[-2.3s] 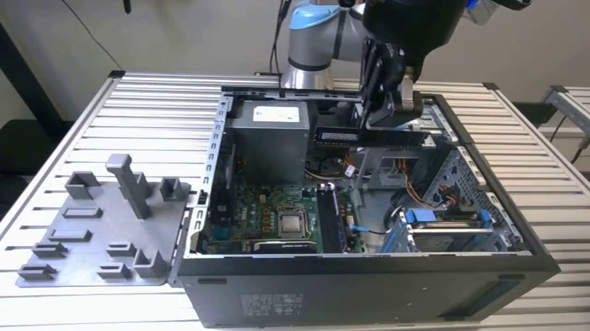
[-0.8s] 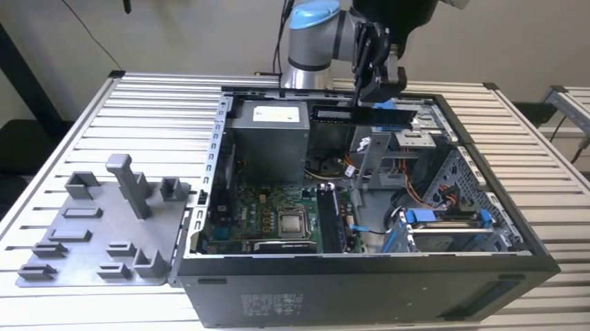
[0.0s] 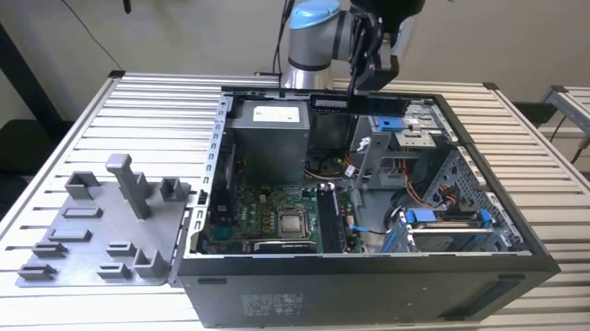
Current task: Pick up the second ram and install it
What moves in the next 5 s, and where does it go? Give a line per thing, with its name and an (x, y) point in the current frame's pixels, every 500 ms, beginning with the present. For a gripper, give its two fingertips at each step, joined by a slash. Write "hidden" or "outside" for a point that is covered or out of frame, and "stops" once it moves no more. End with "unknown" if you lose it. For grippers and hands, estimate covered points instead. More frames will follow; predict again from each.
RAM stick: (360, 105) (358, 99) (356, 95) stops
gripper: (360, 82)/(361, 84) (358, 75)/(359, 77) (356, 70)/(357, 72) stops

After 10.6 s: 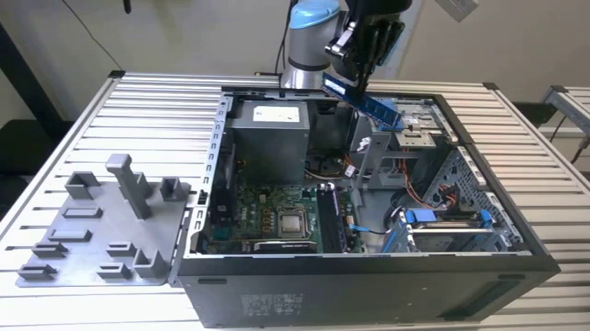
RAM stick: (360, 100) (360, 102) (360, 103) (360, 105) (360, 106) (360, 107) (359, 109) (359, 110) stops
gripper: (362, 74)/(360, 75) (362, 76)/(360, 78) (362, 79)/(360, 80) (362, 81)/(360, 82) (362, 82)/(360, 83) (362, 83)/(360, 85) stops

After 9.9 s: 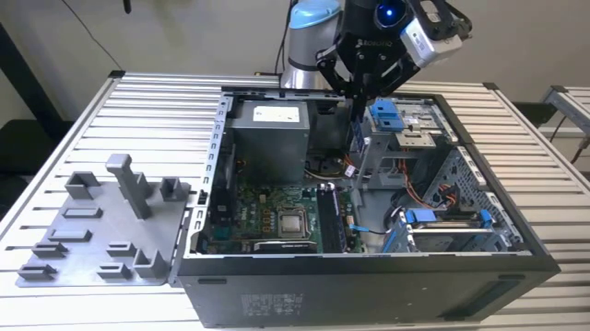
RAM stick: (357, 124) (357, 126) (357, 128) (356, 131) (356, 134) (355, 137) (355, 139) (354, 142) (353, 144) stops
gripper: (364, 97)/(361, 97) (363, 100)/(360, 100) (363, 102)/(360, 102) (363, 105)/(360, 105) (362, 108)/(360, 108) (362, 110)/(359, 110) (361, 113)/(359, 113) (361, 115)/(358, 115) (360, 117)/(358, 117) (360, 120)/(357, 120) (359, 122)/(357, 122)

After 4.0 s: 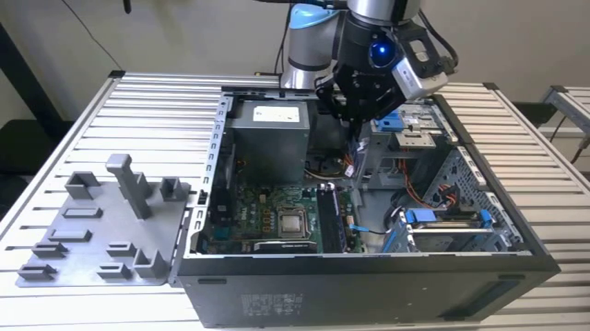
RAM stick: (353, 144) (353, 147) (353, 149) (352, 150) (352, 152) (351, 152) (351, 154) (351, 157) (350, 161) (349, 165) (348, 167)
gripper: (360, 117)/(358, 117) (360, 120)/(357, 120) (359, 122)/(357, 122) (359, 124)/(356, 124) (358, 125)/(356, 125) (358, 126)/(356, 126) (358, 127)/(355, 127) (357, 130)/(355, 130) (356, 133)/(354, 133) (356, 137)/(353, 137) (355, 140)/(353, 140)

